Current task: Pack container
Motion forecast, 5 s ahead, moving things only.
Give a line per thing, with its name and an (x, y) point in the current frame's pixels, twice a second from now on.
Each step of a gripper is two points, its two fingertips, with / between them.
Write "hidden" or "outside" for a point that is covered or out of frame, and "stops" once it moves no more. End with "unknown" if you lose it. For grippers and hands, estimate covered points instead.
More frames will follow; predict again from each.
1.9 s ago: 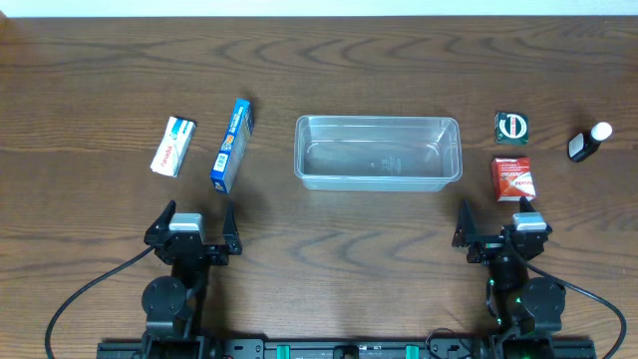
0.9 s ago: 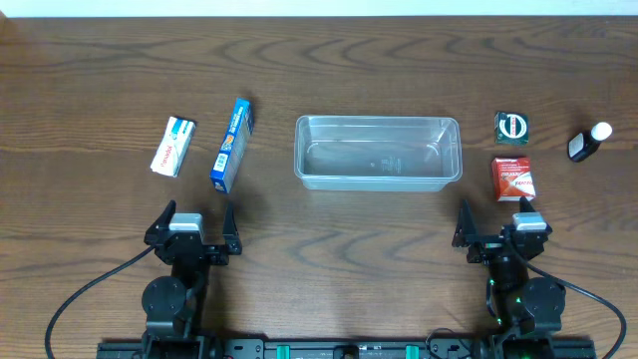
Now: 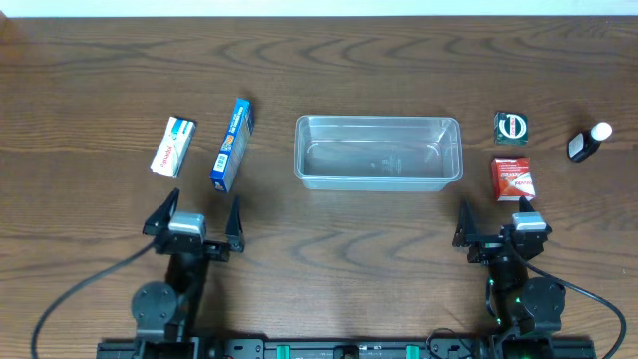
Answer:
blue Kool Fever box: (231, 146) (231, 146) (231, 146) (231, 146) (231, 146) (231, 146) (231, 146) (240, 138) (325, 126) (356, 130) (350, 145)
robot's left gripper: (179, 188)/(235, 196) (180, 116)/(237, 125) (204, 110)/(252, 121) (211, 127)/(256, 137) (208, 127)/(254, 137) (215, 137)/(251, 145) (228, 138)/(240, 140) (225, 124)/(226, 124) (294, 104)/(295, 105) (369, 152)/(369, 153) (351, 146)/(351, 147)

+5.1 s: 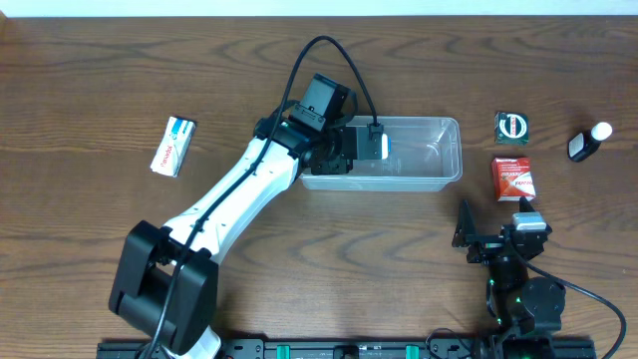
robot's left gripper: (350, 146)/(350, 147) (350, 141)/(350, 143) (350, 143)/(350, 145) (347, 136)/(347, 143) (344, 121)/(349, 151) (331, 127)/(344, 157) (260, 118)/(294, 138) (153, 129)/(202, 133) (153, 137)/(196, 147) (151, 140)/(193, 150) (158, 143)/(191, 150)

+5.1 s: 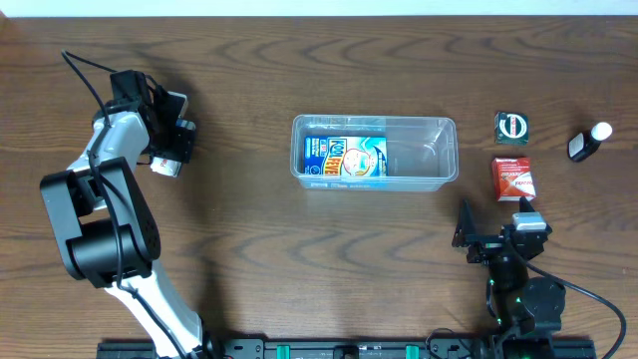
white Panadol box: (172, 146) (172, 146) (182, 124) (198, 93) hidden hidden hidden hidden hidden hidden hidden
clear plastic container: (375, 153) (375, 153) (375, 153) (375, 153) (375, 153) (375, 153) (375, 153) (375, 153) (371, 147) (365, 137) (364, 136)
robot's left gripper: (160, 143)/(189, 149) (163, 144)/(185, 148) (170, 128)/(187, 133) (243, 66)/(260, 81) (333, 118)/(340, 139) (343, 136)/(347, 156) (344, 141)/(347, 163) (332, 137)/(336, 158) (326, 123)/(333, 159) (319, 118)/(326, 153) (333, 102)/(336, 106)

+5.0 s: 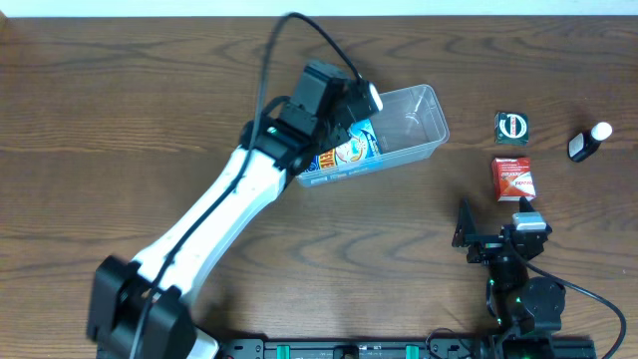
clear plastic container: (364, 136) (364, 136) (364, 136) (364, 136) (364, 136) (365, 138) (369, 146) (372, 152) stops
robot's left gripper: (332, 101)/(337, 109) (355, 128)/(356, 128) (373, 147)/(374, 147) (381, 143)/(382, 143) (385, 129)/(386, 129) (380, 139)/(381, 139) (373, 159)/(374, 159) (363, 127)/(365, 127) (182, 108)/(235, 92) (161, 122)/(214, 103) (161, 122)/(214, 103)
robot's right gripper: (463, 201)/(518, 199) (463, 201)/(518, 199) (463, 201)/(518, 199) (463, 201)/(518, 199) (463, 201)/(518, 199) (463, 201)/(518, 199) (463, 201)/(518, 199) (463, 201)/(518, 199) (463, 201)/(518, 199) (483, 197)/(541, 200) (530, 160)/(590, 169)

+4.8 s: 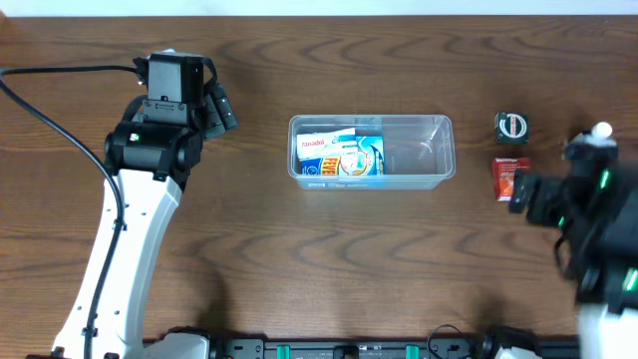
red medicine box: (513, 178) (513, 178) (513, 178) (513, 178) (514, 178) (517, 177) (523, 161) (490, 107) (411, 129) (408, 138) (405, 147)
robot's right gripper: (519, 173)/(581, 182) (522, 152)/(578, 157) (507, 163)/(556, 165) (495, 175)/(541, 175) (489, 181)/(531, 182) (497, 181)/(525, 182) (504, 157)/(531, 160) (456, 101)/(487, 102) (389, 130)/(417, 127) (388, 142)/(415, 140) (388, 147)/(415, 146)

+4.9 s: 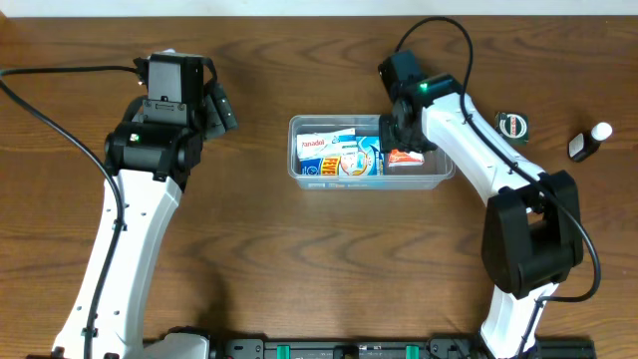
red medicine box: (405, 146) (404, 153) (404, 156) (404, 156) (404, 156) (398, 157) (393, 158) stops
robot's right gripper: (388, 143)/(416, 142) (386, 151)/(421, 150) (385, 154)/(423, 153) (406, 153)/(406, 153) (421, 153)/(421, 153) (426, 156)/(426, 156) (408, 154)/(408, 154) (448, 105)/(452, 105) (608, 107)/outside (597, 120)/outside (575, 130)/(620, 139)

